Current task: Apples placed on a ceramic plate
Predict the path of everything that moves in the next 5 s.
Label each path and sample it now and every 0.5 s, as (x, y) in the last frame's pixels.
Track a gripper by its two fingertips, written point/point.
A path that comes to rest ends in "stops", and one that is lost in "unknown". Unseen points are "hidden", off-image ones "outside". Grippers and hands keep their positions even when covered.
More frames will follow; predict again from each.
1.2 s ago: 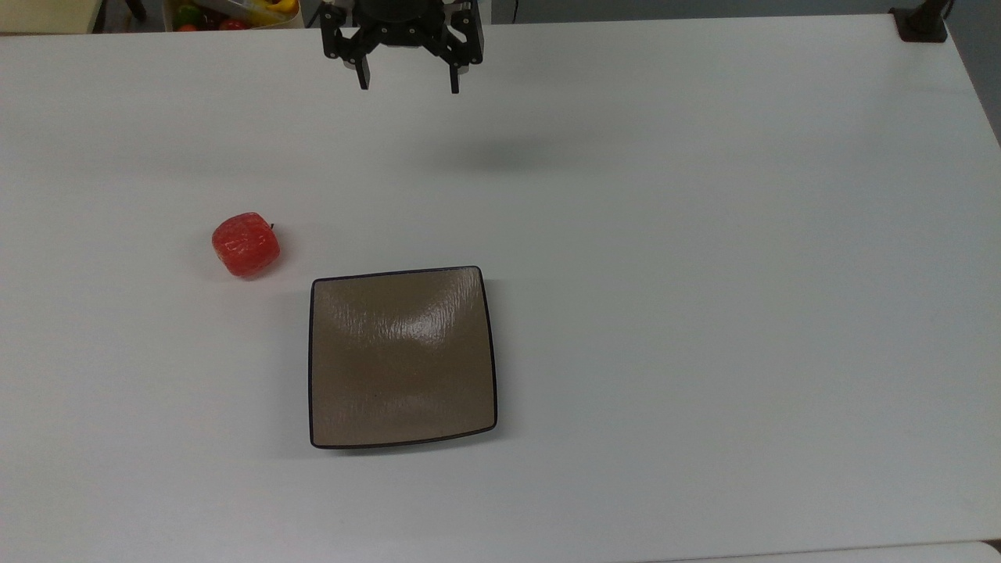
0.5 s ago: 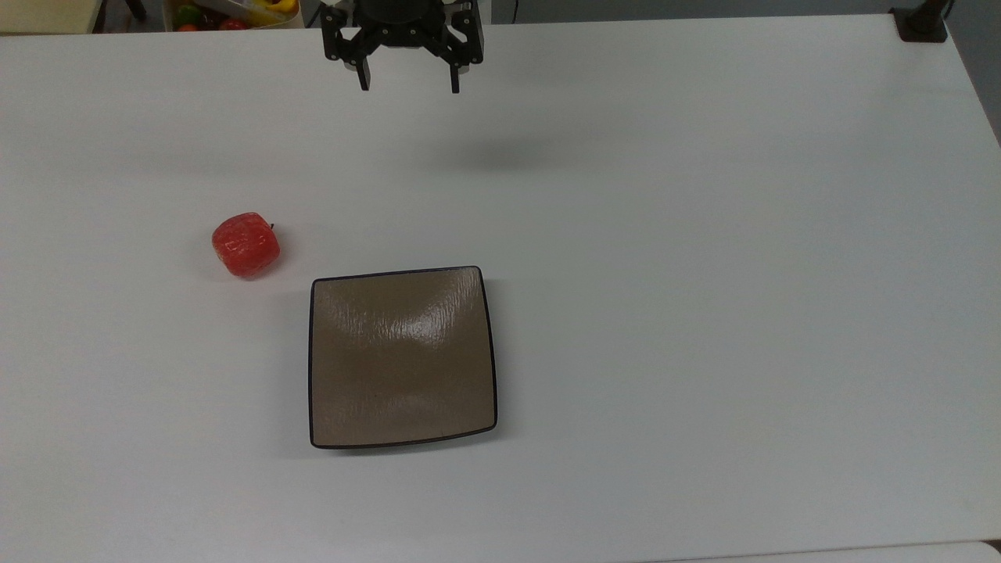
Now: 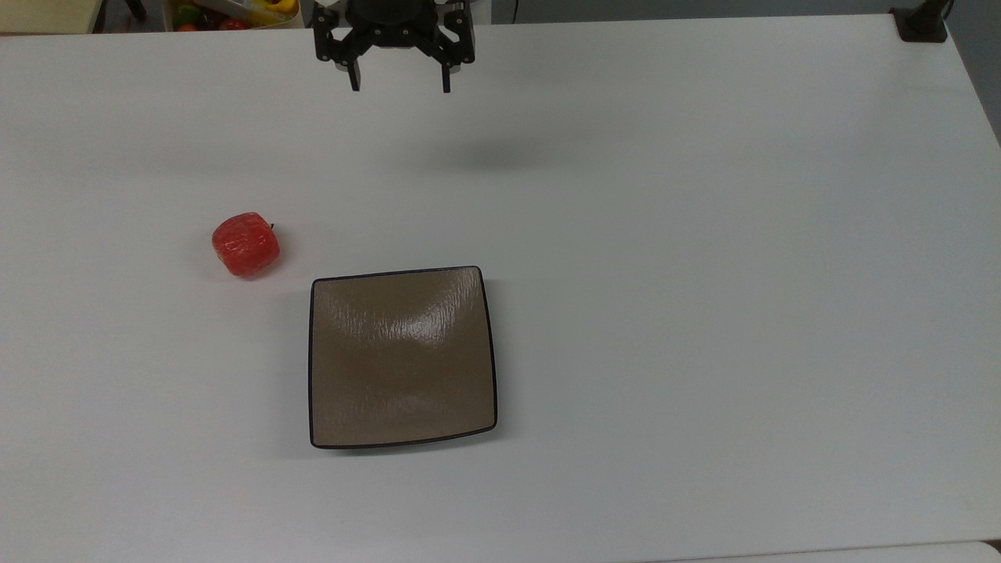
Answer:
red apple: (246, 246) (246, 246) (246, 246) (246, 246) (246, 246) (239, 248) (237, 250) (236, 251) (258, 260) (292, 271) (355, 308)
gripper: (361, 86)/(443, 88) (249, 89)/(334, 87) (159, 113)/(244, 110) (144, 159)/(225, 152) (165, 191)/(240, 177) (191, 241)/(262, 224) (199, 248)/(269, 229) (206, 248)/(256, 234) (207, 252)/(260, 240) (248, 263)/(307, 254) (320, 301)/(376, 290)

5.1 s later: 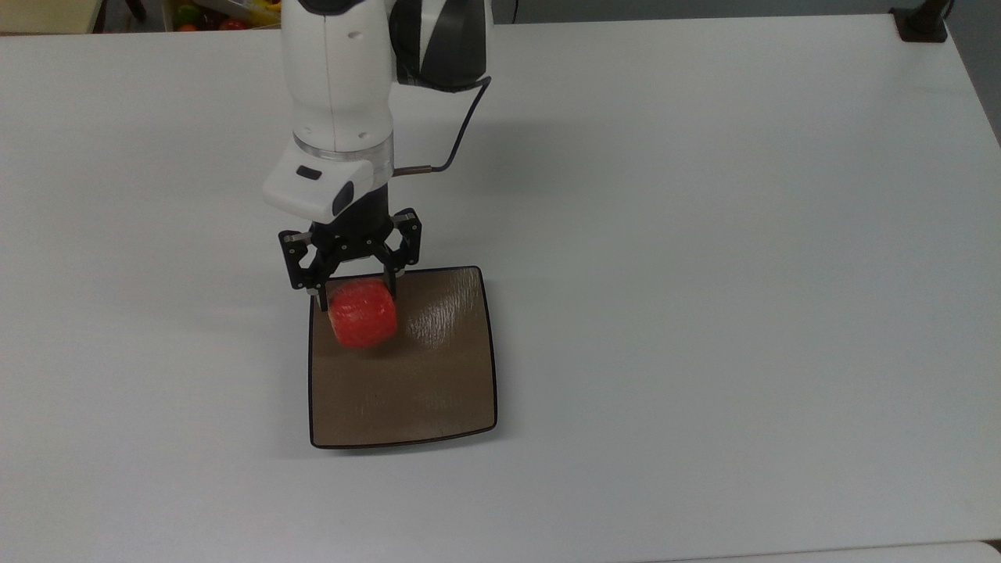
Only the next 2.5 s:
red apple: (363, 313) (390, 341) (401, 359) (405, 361) (396, 340) (391, 338)
gripper: (323, 305)/(383, 292) (314, 305)/(390, 290) (309, 223)/(388, 213) (315, 152)/(398, 153) (360, 65)/(444, 68) (362, 65)/(444, 67)

